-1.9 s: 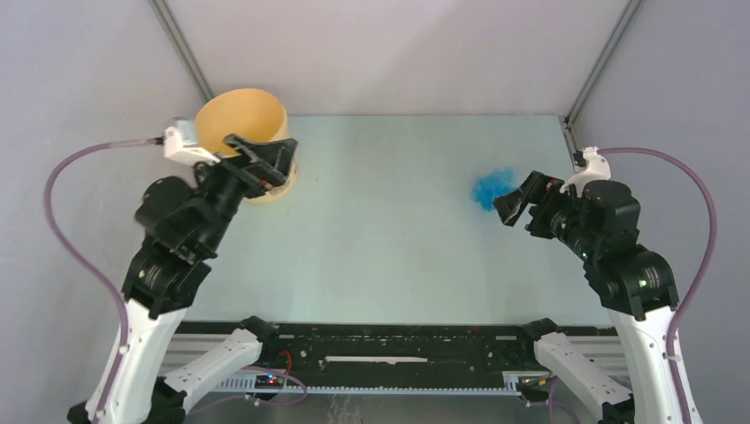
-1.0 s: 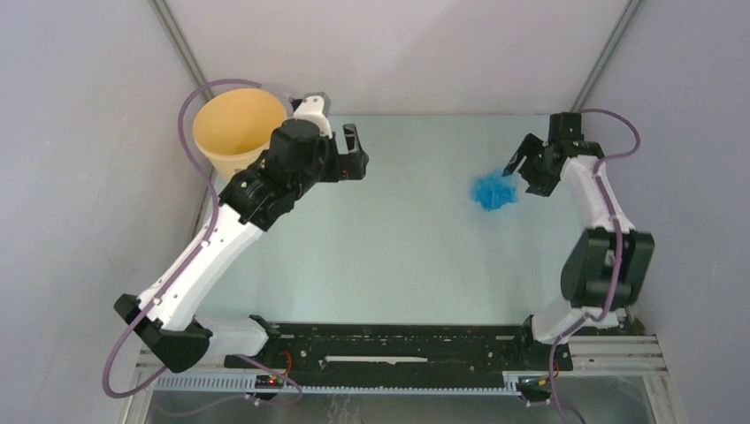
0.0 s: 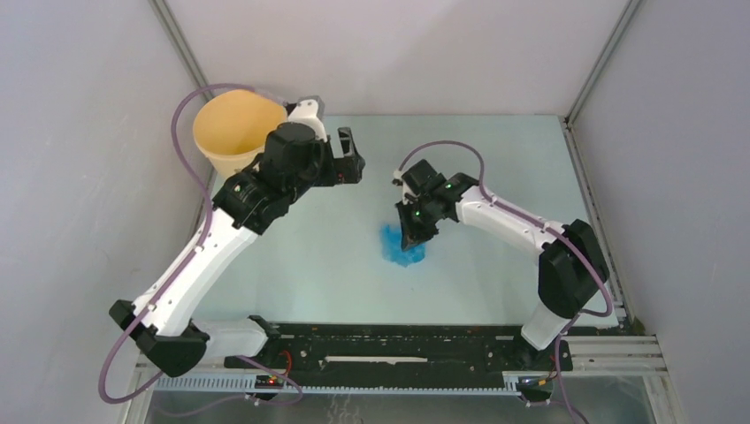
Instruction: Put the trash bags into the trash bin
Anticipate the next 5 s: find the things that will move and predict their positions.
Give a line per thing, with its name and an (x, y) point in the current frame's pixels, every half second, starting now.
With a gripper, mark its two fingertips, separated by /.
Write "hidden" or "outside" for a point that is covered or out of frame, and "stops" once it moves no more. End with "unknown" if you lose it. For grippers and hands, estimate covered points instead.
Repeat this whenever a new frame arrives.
blue plastic trash bag: (402, 245) (402, 246) (403, 243) (403, 243) (402, 244) (403, 241) (404, 243) (403, 242) (399, 224) (407, 224) (410, 221)
robot's left gripper: (326, 162)/(363, 161) (329, 216)/(361, 208) (371, 217)/(405, 217) (396, 210)/(425, 227) (403, 221)/(406, 223) (392, 215)/(392, 215) (399, 213)/(423, 220) (405, 229)/(405, 230) (395, 210)/(395, 210) (406, 212)/(406, 212) (409, 210)/(409, 210)
robot's right gripper: (405, 247)/(405, 247) (394, 253)/(409, 250) (445, 241)/(459, 245) (459, 256)/(473, 261) (454, 257)/(473, 265) (432, 247)/(447, 264) (436, 249)/(451, 267) (446, 252)/(461, 269) (431, 250)/(444, 268) (423, 234)/(432, 256) (429, 236)/(431, 246)

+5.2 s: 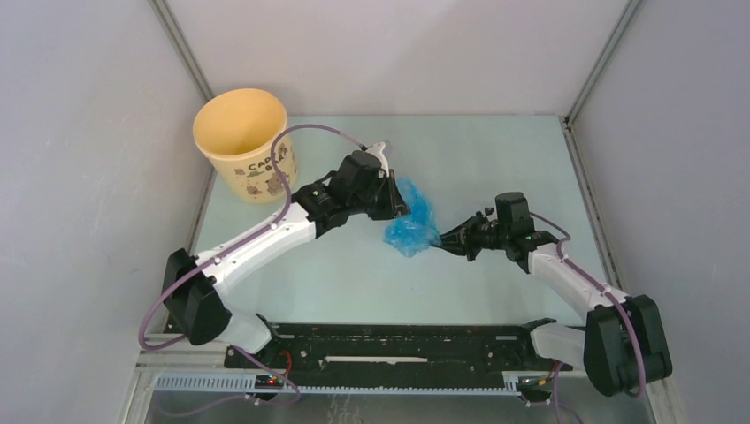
blue plastic trash bag: (411, 220) (412, 216) (407, 197) (397, 221) (397, 237) (381, 250) (395, 201) (418, 136) (411, 227) (406, 247) (409, 258)
robot's left gripper: (408, 210)/(408, 210) (403, 163)/(403, 163) (373, 191)/(373, 191) (369, 219)/(369, 219) (377, 228)/(377, 228) (377, 229)/(377, 229) (377, 215)/(377, 215) (351, 142)/(351, 142) (351, 232)/(351, 232) (325, 249)/(351, 240) (358, 210)/(389, 207)
robot's right gripper: (431, 242)/(431, 242) (436, 168)/(436, 168) (431, 203)/(431, 203) (427, 241)/(427, 241) (432, 237)/(451, 242) (414, 265)/(430, 275) (409, 247)/(409, 247) (447, 158)/(447, 158) (446, 243)/(446, 243) (453, 258)/(453, 258) (453, 274)/(453, 274)

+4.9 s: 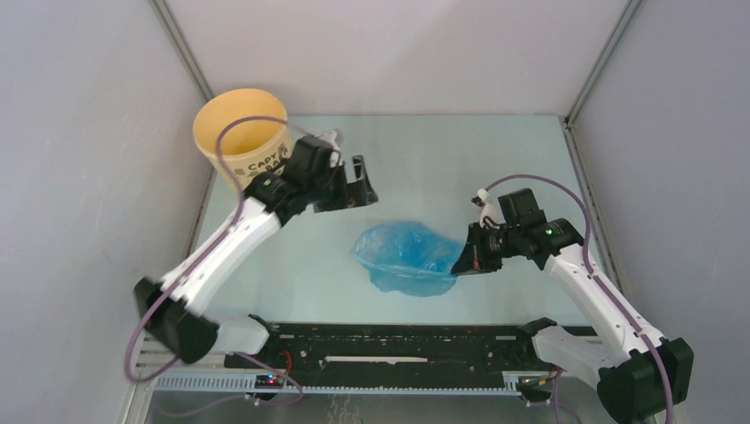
blue plastic trash bag: (409, 258) (410, 258) (411, 253) (388, 229) (372, 228) (379, 225) (387, 219) (391, 217) (395, 215) (394, 187) (397, 129)
robot's left gripper: (344, 204)/(376, 199) (388, 239)/(412, 242) (395, 222)/(395, 222) (375, 203)/(375, 203) (377, 190)/(377, 190) (379, 183)/(379, 183) (355, 170)/(355, 170) (343, 58)/(343, 58) (338, 210)/(338, 210) (341, 220)/(341, 220) (311, 130)/(311, 130)
robot's right gripper: (452, 272)/(452, 272) (455, 273)/(455, 273) (456, 273)/(456, 273) (447, 232)/(460, 253) (419, 246)/(429, 269) (406, 247)/(413, 266) (430, 203)/(430, 203) (481, 72)/(481, 72) (445, 207)/(445, 207) (444, 241)/(444, 241) (477, 151)/(477, 151)

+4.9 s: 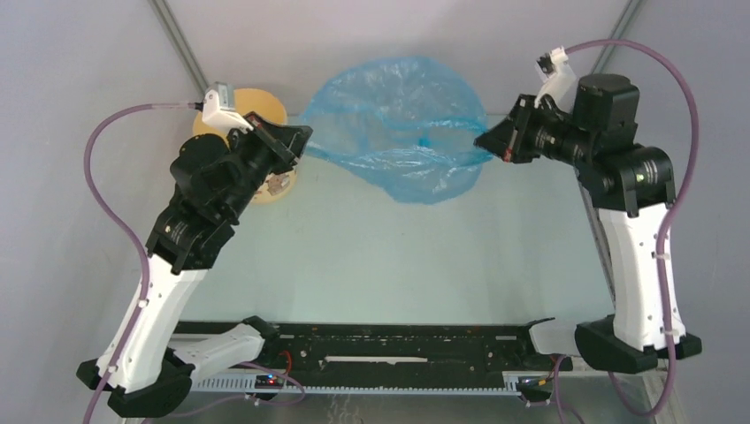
blue plastic trash bag: (396, 129) (402, 130) (395, 182) (382, 241) (389, 216) (395, 192) (407, 218) (460, 243) (488, 242) (495, 241) (475, 242)
yellow trash bin: (245, 145) (245, 145) (245, 145) (245, 145) (245, 145) (245, 145) (245, 145) (245, 145) (245, 145) (250, 148) (264, 155)
robot's left gripper: (312, 127)/(312, 127) (309, 149)/(309, 149) (339, 247)/(339, 247) (324, 167)/(324, 167) (309, 150)/(309, 150) (318, 173)/(318, 173) (308, 172)/(322, 165) (249, 162)/(286, 144) (253, 126)/(289, 114) (260, 129)/(285, 123) (293, 138)/(294, 137)
robot's right gripper: (475, 140)/(475, 140) (469, 184)/(469, 184) (453, 281)/(453, 281) (469, 209)/(469, 209) (478, 185)/(478, 185) (472, 206)/(472, 206) (496, 180)/(496, 180) (508, 194)/(508, 194) stops

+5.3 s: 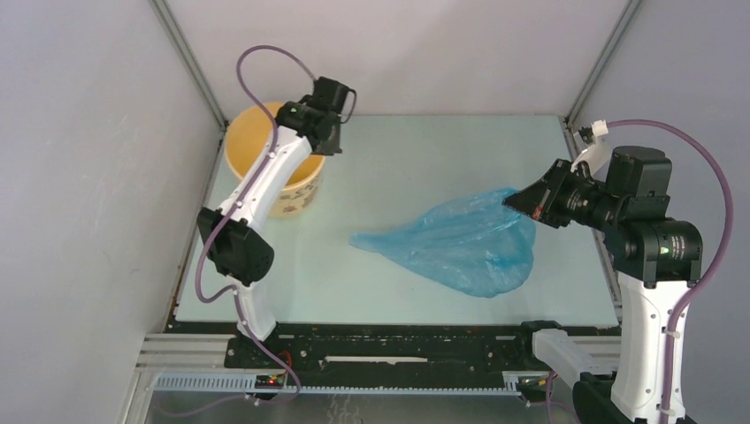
blue plastic trash bag: (462, 242) (461, 254) (462, 259) (459, 252) (459, 250) (460, 248) (463, 248) (466, 248) (455, 232) (428, 185) (372, 129)
yellow trash bin: (274, 159) (336, 180) (359, 187) stops
robot's left gripper: (326, 151)/(326, 151) (397, 161)/(397, 161) (376, 156)/(412, 163) (320, 237)/(348, 229) (346, 279)/(358, 260) (359, 271)/(363, 261) (365, 280)/(370, 270) (372, 280)/(373, 277) (382, 233)/(382, 233) (394, 125)/(394, 125) (260, 84)/(260, 84)
robot's right gripper: (506, 200)/(506, 200) (505, 210)/(505, 210) (494, 218)/(494, 218) (488, 204)/(488, 204) (483, 206)/(483, 206) (484, 204)/(484, 204) (484, 203)/(484, 203) (485, 202)/(485, 202) (492, 198)/(492, 198) (495, 125)/(495, 125) (413, 78)/(413, 78)

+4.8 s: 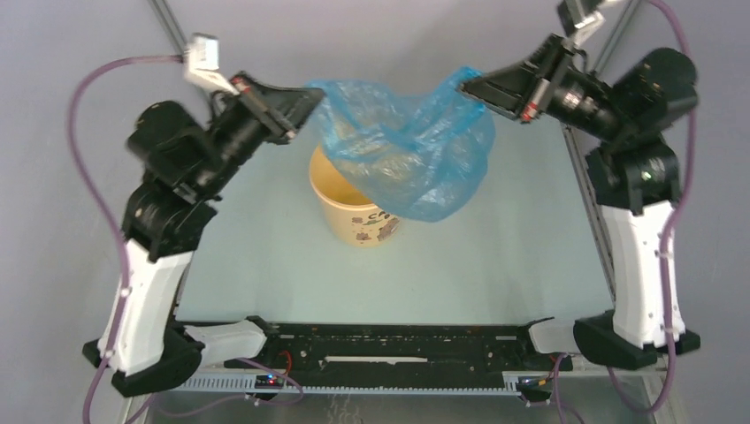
blue plastic trash bag: (407, 145) (332, 112) (359, 143) (365, 159) (368, 163) (376, 168) (372, 172) (365, 175) stops
robot's left gripper: (324, 90)/(324, 90) (266, 97)/(266, 97) (288, 106)/(288, 106) (283, 119)/(283, 119) (307, 131)/(307, 131) (306, 147)/(306, 147) (308, 147)/(308, 147) (305, 154)/(305, 154) (292, 155)/(292, 155) stops
robot's right gripper: (459, 84)/(459, 84) (416, 96)/(416, 96) (435, 135)/(435, 135) (440, 135)/(440, 135) (434, 135)/(437, 137) (457, 120)/(478, 123) (354, 168)/(367, 164) (350, 172)/(366, 168) (339, 157)/(363, 153) (425, 106)/(448, 107) (432, 175)/(442, 177)

